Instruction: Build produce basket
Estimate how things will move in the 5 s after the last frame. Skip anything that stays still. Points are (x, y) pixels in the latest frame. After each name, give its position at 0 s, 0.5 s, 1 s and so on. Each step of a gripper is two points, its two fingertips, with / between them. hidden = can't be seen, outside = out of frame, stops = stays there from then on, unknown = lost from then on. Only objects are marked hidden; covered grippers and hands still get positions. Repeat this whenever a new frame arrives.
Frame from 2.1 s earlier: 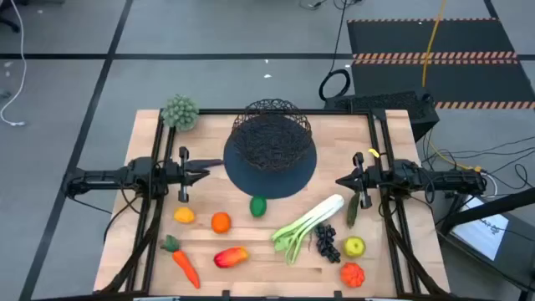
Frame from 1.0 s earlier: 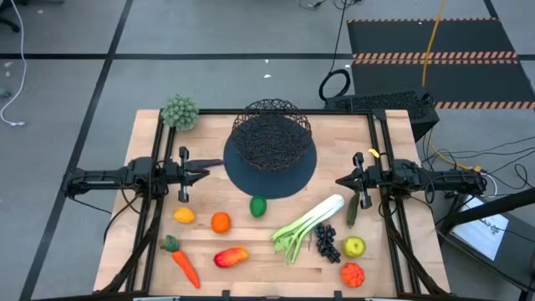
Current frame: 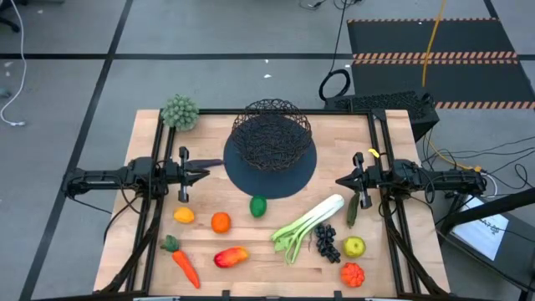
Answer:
robot's left gripper: (210, 173)/(210, 175) (210, 173)/(210, 175) (210, 173)/(210, 175) (210, 173)/(210, 175) (210, 173)/(210, 175) (210, 173)/(210, 175) (210, 173)/(210, 175) (210, 173)/(210, 175) (210, 173)/(210, 175) (210, 173)/(210, 175) (202, 162)/(202, 164)
robot's right gripper: (335, 183)/(335, 183) (335, 183)/(335, 183) (335, 183)/(335, 183) (335, 183)/(335, 183) (335, 182)/(335, 182) (342, 173)/(342, 173) (342, 151)/(342, 151) (328, 139)/(328, 139) (317, 142)/(317, 142) stops

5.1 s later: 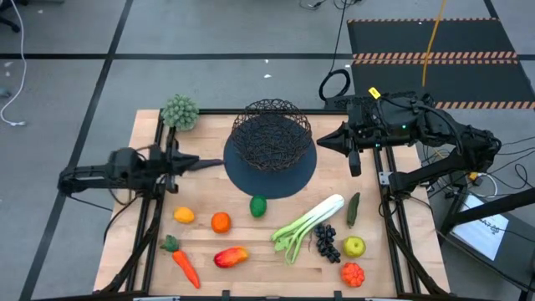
green and white celery: (307, 226) (307, 226) (307, 226) (307, 226) (307, 226) (307, 226) (307, 226) (307, 226) (307, 226) (302, 219) (296, 210)
robot's left gripper: (200, 158)/(200, 160) (183, 134)/(183, 136) (200, 125)/(200, 127) (218, 140)/(218, 141) (219, 139)/(219, 141) (221, 138)/(221, 140) (229, 138)/(230, 140) (240, 144)/(240, 145) (241, 144)/(241, 146) (242, 143)/(243, 145) (246, 139)/(246, 141)
robot's right gripper: (317, 142)/(317, 142) (317, 142)/(317, 142) (320, 157)/(320, 157) (317, 168)/(317, 168) (317, 179)/(318, 178) (321, 196)/(323, 189) (327, 206)/(327, 192) (330, 210)/(329, 194) (330, 209)/(329, 197) (328, 208)/(328, 200) (324, 202)/(324, 197)

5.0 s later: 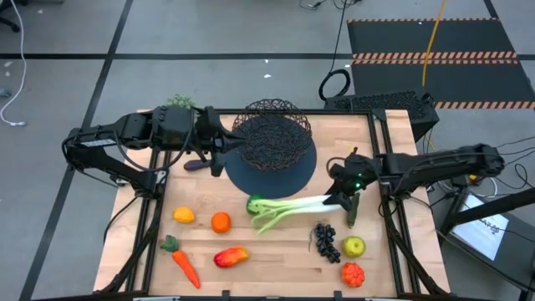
green and white celery: (295, 209) (287, 195) (292, 147) (305, 107) (317, 87) (315, 91) (306, 98) (308, 97) (309, 92) (310, 88) (299, 89)
robot's left gripper: (246, 139)/(246, 141) (244, 141)/(245, 143) (217, 124)/(218, 126) (218, 122)/(218, 124) (234, 127)/(234, 129) (240, 129)/(240, 131) (240, 129)/(240, 130) (240, 129)/(240, 131) (240, 131)/(240, 133) (239, 133)/(240, 135) (239, 136)/(240, 138)
robot's right gripper: (324, 202)/(324, 197) (319, 195)/(319, 191) (320, 161)/(316, 158) (335, 129)/(333, 124) (334, 123)/(332, 118) (332, 124)/(334, 117) (331, 124)/(336, 116) (333, 123)/(338, 115) (334, 123)/(336, 115) (328, 126)/(327, 121) (321, 124)/(323, 120)

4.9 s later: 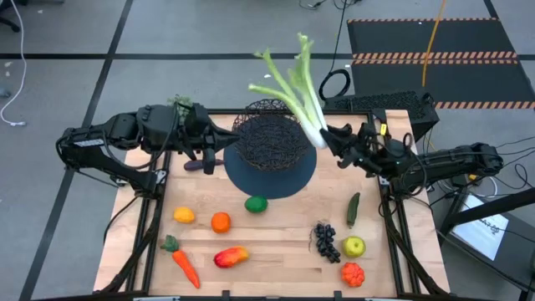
green and white celery: (298, 94) (284, 75) (264, 80) (254, 95) (254, 103) (253, 107) (250, 112) stops
robot's left gripper: (239, 136)/(240, 138) (239, 135)/(240, 137) (239, 135)/(240, 137) (239, 128)/(239, 129) (239, 127)/(239, 128) (239, 127)/(239, 128) (239, 127)/(239, 128) (225, 142)/(226, 143) (208, 176)/(209, 177) (209, 227)/(209, 228) (204, 256)/(207, 270)
robot's right gripper: (321, 128)/(322, 124) (304, 102)/(309, 98) (285, 102)/(290, 99) (276, 118)/(281, 114) (277, 120)/(282, 116) (277, 120)/(283, 117) (275, 121)/(284, 115) (276, 126)/(283, 119) (299, 144)/(304, 136) (307, 151)/(310, 144) (311, 160)/(312, 153)

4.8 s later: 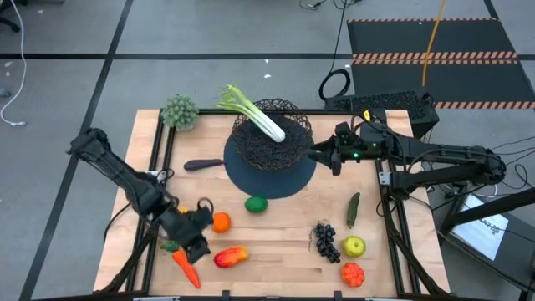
red-orange mango: (231, 257) (231, 257) (231, 257) (232, 256) (242, 250) (257, 201) (248, 162) (249, 155) (249, 145) (249, 132) (247, 125)
robot's left gripper: (208, 246)/(211, 253) (210, 260)/(212, 279) (218, 249)/(223, 270) (226, 247)/(231, 265) (241, 248)/(246, 262) (256, 206)/(262, 210) (252, 172)/(255, 165) (252, 161)/(255, 158) (253, 149)/(256, 160) (249, 123)/(255, 141) (247, 120)/(254, 136)
robot's right gripper: (308, 155)/(311, 148) (314, 166)/(315, 159) (322, 174)/(320, 167) (327, 172)/(324, 165) (327, 172)/(324, 164) (326, 172)/(324, 164) (325, 169)/(324, 161) (324, 167)/(323, 159) (324, 165)/(323, 157) (322, 152)/(324, 147) (322, 146)/(323, 142)

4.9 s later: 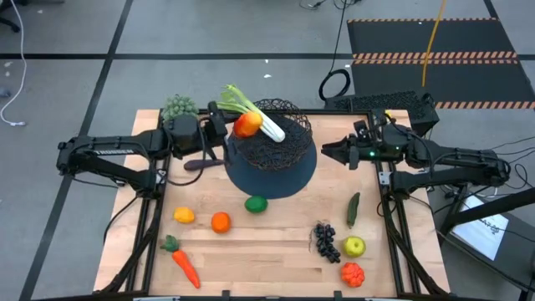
red-orange mango: (247, 125) (245, 126) (251, 125) (257, 126) (259, 135) (260, 143) stops
robot's left gripper: (248, 118)/(254, 136) (245, 130)/(253, 139) (250, 123)/(258, 131) (252, 127)/(260, 138) (247, 130)/(256, 144) (249, 114)/(258, 126) (245, 120)/(250, 127) (226, 149)/(227, 155) stops
robot's right gripper: (322, 150)/(322, 146) (322, 144)/(323, 139) (324, 135)/(328, 128) (327, 130)/(333, 120) (334, 128)/(340, 118) (333, 127)/(339, 120) (326, 141)/(329, 140) (305, 168)/(308, 166) (299, 191)/(303, 188) (318, 213)/(324, 205) (343, 232)/(354, 228)

